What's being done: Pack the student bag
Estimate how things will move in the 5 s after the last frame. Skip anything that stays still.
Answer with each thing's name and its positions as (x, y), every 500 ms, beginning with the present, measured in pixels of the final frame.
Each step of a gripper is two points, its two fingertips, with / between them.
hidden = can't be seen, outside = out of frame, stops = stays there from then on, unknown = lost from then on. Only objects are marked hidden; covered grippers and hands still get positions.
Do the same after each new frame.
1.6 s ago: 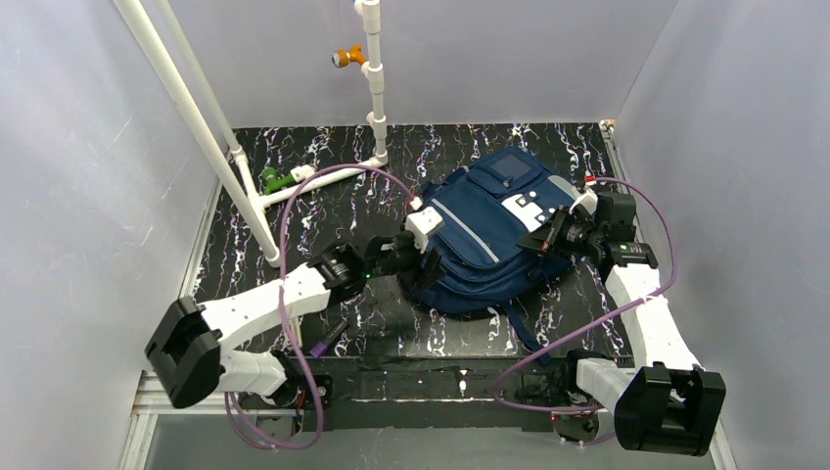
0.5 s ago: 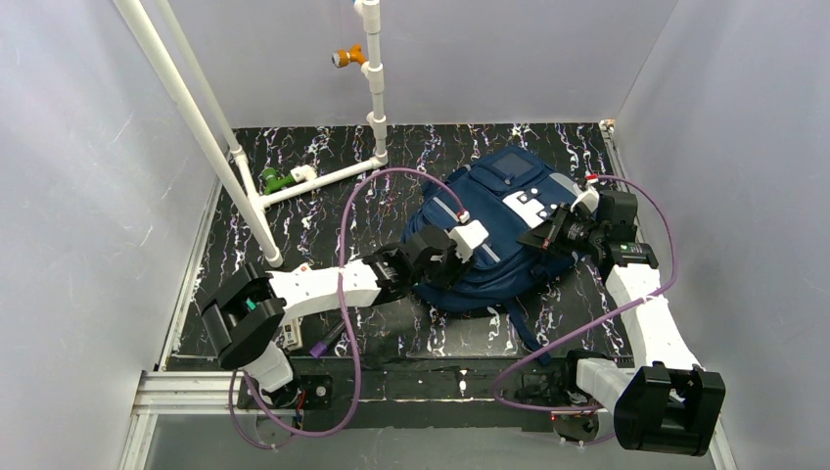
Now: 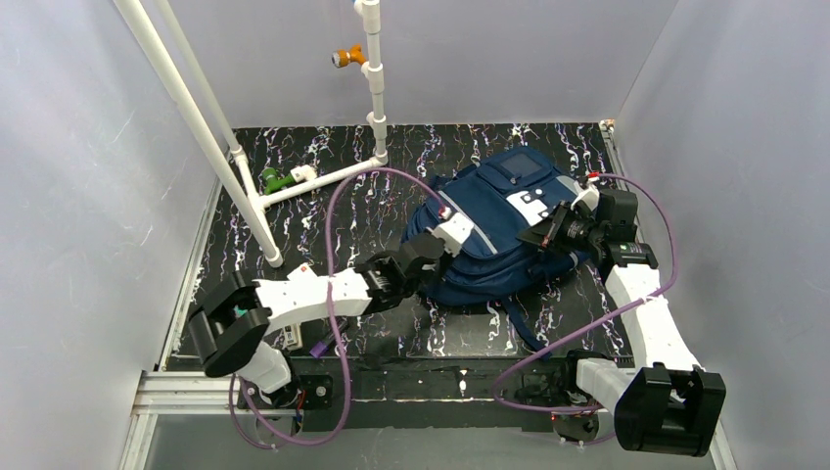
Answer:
navy blue backpack: (497, 226) (493, 229) (489, 231) (491, 231) (492, 231) (491, 232) (492, 237) (500, 240) (506, 243) stops
left gripper: (444, 269)/(440, 275) (448, 269)/(444, 275) (451, 267)/(447, 274) (440, 257)/(436, 263) (433, 252)/(430, 259) (426, 246)/(424, 252) (418, 230)/(416, 235) (433, 214)/(430, 220) (423, 203)/(416, 217) (331, 213)/(316, 253) (257, 239)/(255, 290)
right gripper: (517, 235)/(521, 240) (520, 220)/(522, 234) (513, 215)/(515, 234) (450, 268)/(453, 279) (438, 270)/(441, 278) (444, 273)/(447, 280) (473, 279)/(475, 287) (491, 276)/(493, 284) (486, 265)/(492, 279) (406, 246)/(416, 277) (319, 284)/(303, 302)

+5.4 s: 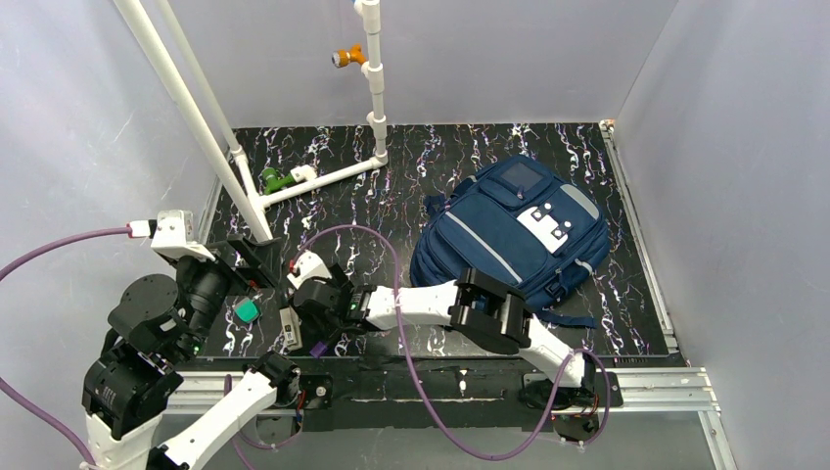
small white box: (310, 286) (310, 286) (345, 271) (370, 238) (384, 230) (390, 232) (373, 247) (370, 256) (373, 259) stops
left gripper: (280, 241)/(275, 288) (283, 243)/(279, 288) (303, 242)/(300, 279) (344, 230)/(352, 253) (380, 225)/(385, 236) (388, 226)/(392, 233) (373, 238)/(376, 244) (370, 245)/(373, 251) (373, 248)/(376, 254) stops
right gripper: (320, 278)/(300, 295) (320, 278)/(300, 293) (354, 266)/(338, 279) (380, 243)/(371, 256) (393, 239)/(386, 254) (405, 242)/(398, 263) (417, 253)/(413, 272) (422, 249)/(418, 265) (423, 243)/(419, 257) (421, 244)/(418, 258) (416, 248)/(413, 261)

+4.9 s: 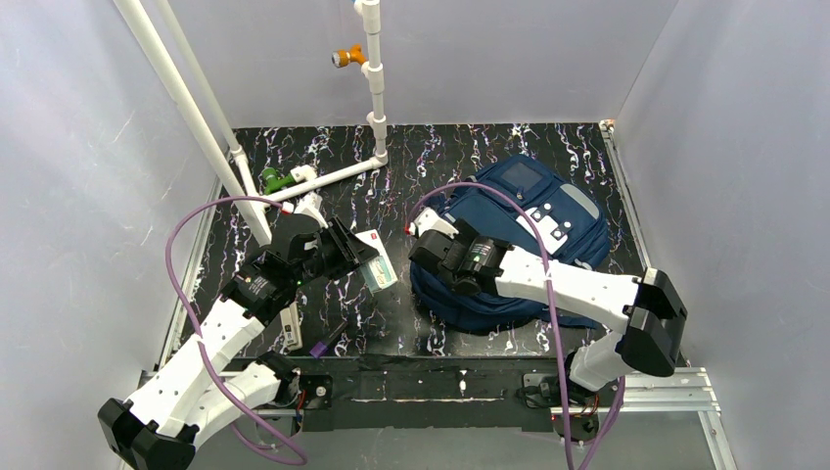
navy blue backpack: (508, 243) (509, 242) (514, 241) (515, 240) (515, 240) (512, 243) (508, 245) (504, 245) (501, 246) (491, 250) (478, 253)
small white box: (376, 261) (378, 260) (381, 259) (381, 258) (383, 258) (412, 260) hidden hidden hidden hidden hidden
left gripper: (376, 251)/(379, 256) (378, 249)/(380, 254) (381, 248)/(383, 253) (381, 248)/(384, 253) (384, 248)/(386, 253) (412, 249)/(415, 254) (439, 248)/(442, 253) (457, 246)/(459, 252) (474, 244)/(476, 250) (481, 243)/(484, 250) (464, 252)/(463, 263)
right gripper: (416, 248)/(414, 261) (415, 248)/(413, 260) (426, 246)/(424, 256) (424, 249)/(421, 257) (424, 251)/(421, 258) (438, 232)/(436, 239) (450, 219)/(449, 226) (457, 217)/(456, 224) (465, 215)/(463, 222) (466, 216)/(465, 222) (458, 220)/(456, 226)

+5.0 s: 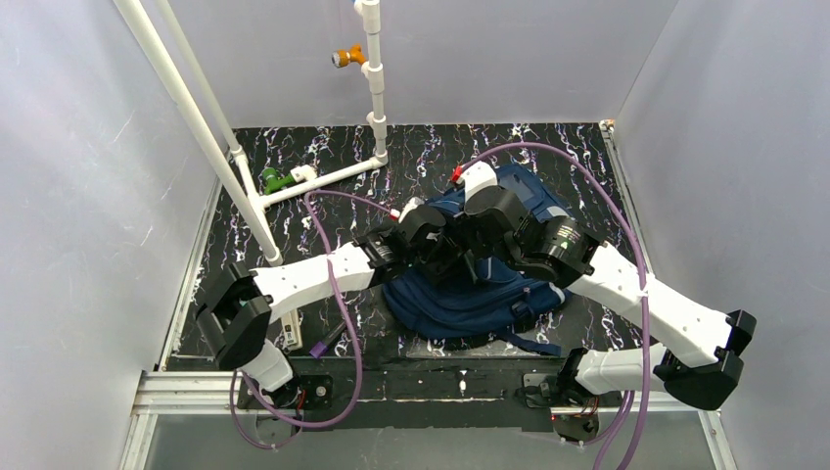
beige stapler: (290, 321) (290, 321) (290, 321) (290, 321) (290, 321) (290, 321) (290, 321) (290, 321) (290, 321) (312, 307) (337, 291)
left gripper: (464, 252)/(463, 264) (451, 242)/(449, 257) (458, 238)/(461, 257) (462, 232)/(470, 255) (457, 242)/(463, 261) (482, 236)/(485, 252) (442, 249)/(455, 269) (321, 259)/(314, 285) (313, 288)/(286, 309) (326, 284)/(307, 300) (341, 276)/(333, 287)
right gripper: (458, 219)/(456, 226) (449, 222)/(448, 228) (462, 217)/(461, 223) (473, 212)/(472, 218) (473, 212)/(472, 218) (478, 211)/(476, 217) (477, 218)/(476, 224) (409, 246)/(424, 278) (419, 253)/(435, 284) (407, 254)/(418, 280) (392, 256)/(397, 274)

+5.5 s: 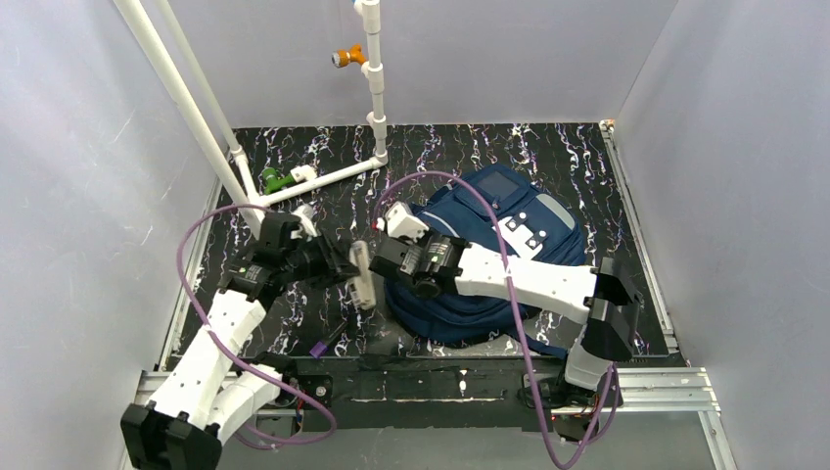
beige stapler: (362, 275) (428, 265) (451, 252) (456, 244) (457, 240) (456, 242) (456, 244) (461, 243) (459, 244) stops
left gripper: (357, 267)/(359, 274) (423, 251)/(426, 258) (446, 237)/(448, 245) (449, 231)/(450, 239) (447, 226)/(447, 237) (443, 221)/(440, 236) (444, 217)/(441, 234) (452, 231)/(451, 247) (409, 250)/(418, 272) (370, 313)/(345, 320) (363, 332)/(326, 329)
right gripper: (377, 257)/(375, 269) (426, 224)/(424, 231) (446, 217)/(445, 223) (446, 214)/(445, 221) (446, 213)/(445, 219) (447, 213)/(445, 219) (449, 213)/(447, 219) (449, 213)/(447, 220) (448, 217)/(447, 224) (444, 223)/(443, 229) (444, 223)/(442, 230)

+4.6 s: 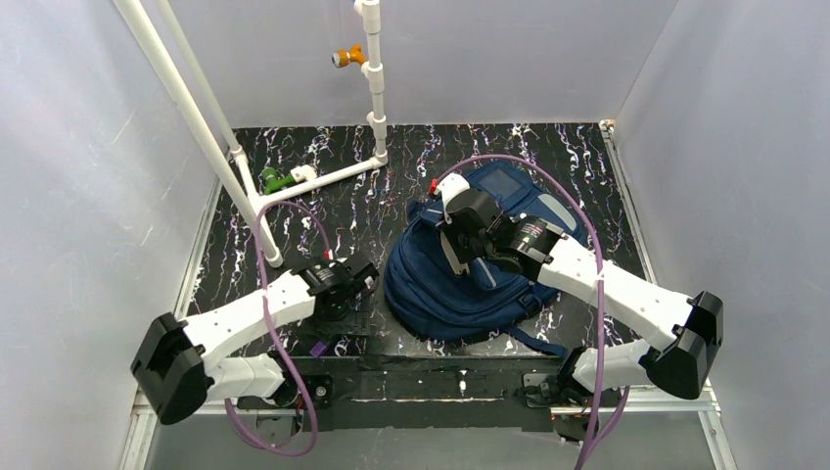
black marker with purple cap: (329, 339) (329, 340) (346, 341) (364, 326) (436, 267) hidden hidden hidden hidden hidden hidden
left gripper: (364, 322)/(335, 327) (363, 333)/(325, 330) (352, 337)/(341, 336) (368, 321)/(358, 321) (438, 259)/(432, 265) (466, 239)/(461, 248) (465, 223)/(463, 248) (435, 225)/(440, 254) (365, 237)/(371, 261) (273, 249)/(261, 260) (257, 266)/(238, 284)
right gripper: (444, 223)/(442, 230) (444, 223)/(442, 230) (445, 223)/(443, 230) (447, 222)/(446, 229) (455, 218)/(454, 224) (465, 212)/(464, 218) (468, 210)/(467, 216) (466, 212)/(465, 218) (464, 215)/(462, 221) stops

